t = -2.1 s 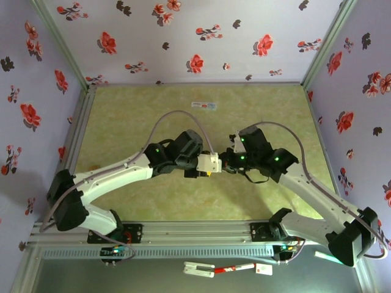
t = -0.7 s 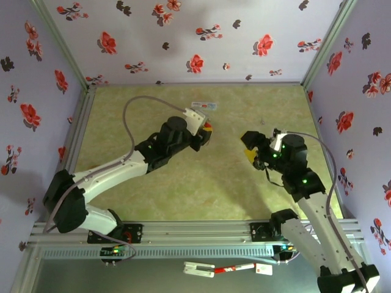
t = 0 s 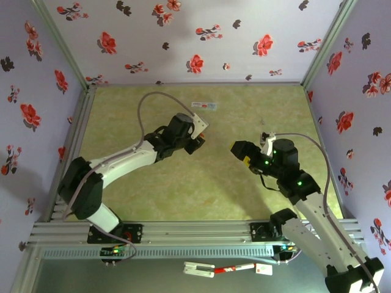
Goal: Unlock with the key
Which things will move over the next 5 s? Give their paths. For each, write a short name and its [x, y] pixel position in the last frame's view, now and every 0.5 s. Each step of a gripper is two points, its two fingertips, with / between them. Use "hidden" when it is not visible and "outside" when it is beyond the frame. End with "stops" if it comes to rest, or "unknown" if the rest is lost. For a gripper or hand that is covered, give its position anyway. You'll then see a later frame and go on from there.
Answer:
red padlock: [200, 137] [199, 146] [199, 162] [200, 164] [202, 166] [204, 167] [204, 167] [204, 167] [204, 167] [211, 166] [225, 167]
red padlock's silver key: hidden hidden [210, 159] [213, 159] [215, 165] [216, 170] [216, 170] [216, 170] [215, 171] [219, 173] [229, 179]
robot's left gripper: [196, 132]/[201, 138] [198, 138]/[202, 145] [203, 154]/[204, 161] [204, 158]/[205, 164] [209, 161]/[209, 172] [199, 143]/[204, 165] [142, 136]/[163, 150] [131, 143]/[154, 155] stops
robot's right gripper: [231, 146]/[240, 156] [233, 153]/[243, 162] [235, 154]/[246, 164] [236, 155]/[247, 165] [238, 154]/[249, 165] [238, 153]/[252, 164] [207, 159]/[224, 153] [203, 169]/[216, 160] [203, 170]/[213, 163] [207, 168]/[213, 165] [222, 171]/[233, 171]

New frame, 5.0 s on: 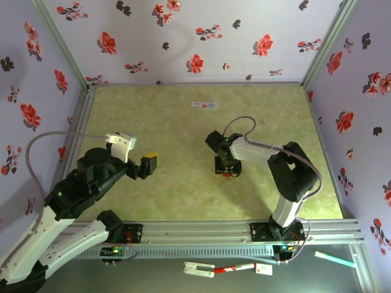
robot's left gripper: [132, 142]/[155, 153] [138, 139]/[160, 151] [156, 140]/[176, 151] [158, 140]/[178, 151] [159, 140]/[179, 151] [159, 140]/[179, 151] [159, 141]/[179, 151] [159, 141]/[178, 151] [159, 141]/[178, 151] [159, 141]/[178, 151] [162, 140]/[181, 148]
robot's right gripper: [222, 171]/[233, 171] [241, 138]/[256, 142] [260, 122]/[269, 126] [260, 121]/[267, 125] [261, 125]/[264, 127] [262, 125]/[263, 126] [261, 123]/[265, 126] [262, 120]/[267, 122] [262, 122]/[265, 124] [264, 124]/[264, 124] [263, 128]/[263, 128]

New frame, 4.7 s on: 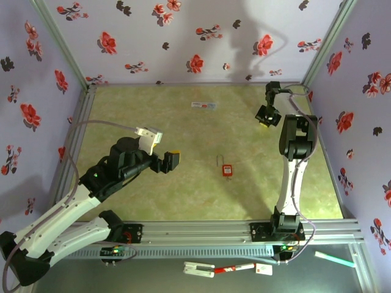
small silver key: hidden hidden [220, 125] [207, 137] [201, 142] [201, 142] [201, 141] [199, 131] [200, 127] [200, 125] [201, 123]
robot's left gripper: [159, 141]/[179, 151] [171, 141]/[189, 142] [190, 140]/[200, 129] [195, 137]/[202, 126] [197, 139]/[201, 133] [202, 141]/[203, 139] [202, 139]/[202, 139] [199, 125]/[199, 125] [202, 121]/[202, 121] [203, 119]/[203, 119] [203, 116]/[203, 116]
robot's right gripper: [264, 125]/[264, 125] [258, 122]/[258, 122] [222, 130]/[222, 130] [207, 142]/[207, 142] [201, 148]/[201, 148] [202, 149]/[202, 149] [204, 148]/[207, 147] [204, 133]/[209, 137] [201, 128]/[202, 130] [201, 126]/[202, 127] [201, 125]/[201, 125]

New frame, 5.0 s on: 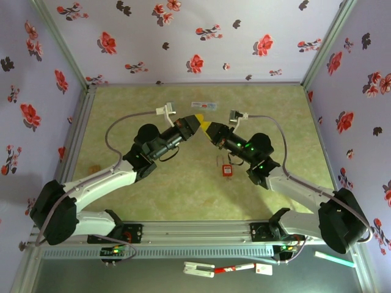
brass padlock: [94, 172] hidden hidden [94, 172] [94, 172] [94, 172] [96, 172] [103, 169] [116, 163] [133, 157] hidden
small silver key: [201, 123] [202, 131] [202, 138] [204, 144] [206, 147] [207, 148] [208, 147] [210, 148] [214, 151] [223, 160] [225, 166]
robot's left gripper: [203, 116]/[203, 116] [171, 120]/[181, 112] [117, 154]/[134, 139] [94, 182]/[110, 162] [85, 176]/[104, 161] [84, 177]/[103, 165] [89, 176]/[104, 167] [93, 173]/[102, 168] [115, 161]/[125, 158] [136, 155]/[144, 156] [163, 153]/[169, 161]
robot's right gripper: [201, 125]/[201, 125] [205, 135]/[205, 135] [207, 143]/[207, 143] [208, 147]/[208, 147] [211, 149]/[211, 149] [212, 150]/[212, 150] [214, 150]/[214, 150] [215, 150]/[215, 150] [218, 153]/[218, 153] [225, 158]/[225, 158] [229, 166]/[229, 166]

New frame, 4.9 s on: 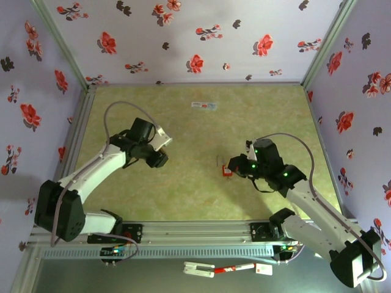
small silver key: [225, 165] [221, 167] [217, 169] [213, 172] [210, 175] hidden hidden hidden [227, 173] [229, 174] [231, 175]
robot's left gripper: [158, 152]/[165, 159] [180, 161]/[181, 172] [192, 164]/[192, 176] [200, 165]/[199, 176] [202, 165]/[200, 177] [202, 166]/[201, 177] [201, 168]/[200, 179] [202, 168]/[201, 180] [189, 176]/[191, 186] [186, 180]/[190, 189] [187, 174]/[195, 188]
robot's right gripper: [228, 165]/[228, 165] [228, 166]/[228, 166] [222, 171]/[222, 171] [214, 175]/[214, 175] [213, 175]/[213, 175] [214, 174]/[214, 174] [213, 176]/[213, 176] [213, 176]/[213, 176] [230, 174]/[230, 174] [233, 175]/[233, 175] [235, 175]/[235, 175]

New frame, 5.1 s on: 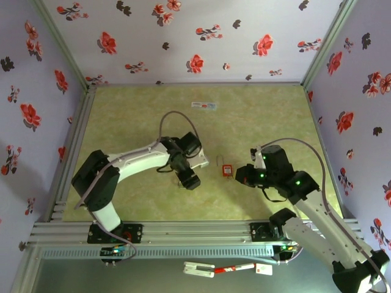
brass padlock: [186, 183] [186, 183] [186, 183] [186, 183] [186, 183] [186, 184] [185, 184] [185, 185] [186, 187] [187, 189] [187, 190]
robot's left gripper: [187, 171]/[195, 185] [185, 173]/[191, 186] [186, 174]/[191, 186] [186, 174]/[191, 186] [187, 175]/[192, 187] [187, 176]/[192, 189] [187, 176]/[191, 186] [188, 183]/[192, 191] [189, 185]/[194, 191] [187, 181]/[194, 189] [181, 180]/[191, 188]

